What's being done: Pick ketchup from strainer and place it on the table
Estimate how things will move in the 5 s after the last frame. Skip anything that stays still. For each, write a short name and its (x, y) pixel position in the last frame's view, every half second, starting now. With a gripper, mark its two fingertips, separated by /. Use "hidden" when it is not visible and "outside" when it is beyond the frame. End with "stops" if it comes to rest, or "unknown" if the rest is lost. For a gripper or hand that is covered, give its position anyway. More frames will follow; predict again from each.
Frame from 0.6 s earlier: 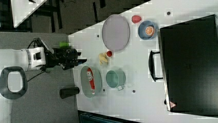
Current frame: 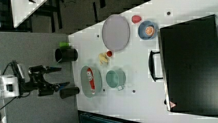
red ketchup bottle: (91, 80) (91, 80) (91, 80) (91, 80) (91, 79) (90, 79) (90, 79) (87, 78) (76, 74) (65, 69) (84, 58)
black robot gripper: (61, 69)/(69, 83) (61, 75)/(69, 84) (61, 81)/(68, 85) (70, 86)/(75, 86) (81, 89)/(85, 85) (86, 85)/(89, 83) (91, 81)/(92, 80) (89, 80)/(90, 79) (76, 76)/(80, 75) (63, 73)/(69, 71) (84, 61)/(89, 60)

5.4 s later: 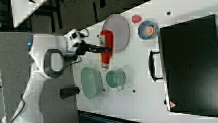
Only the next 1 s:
red ketchup bottle: (106, 48) (116, 55) (125, 63)
black robot gripper: (110, 51)/(111, 50) (119, 58)/(119, 57) (129, 65)/(128, 64)

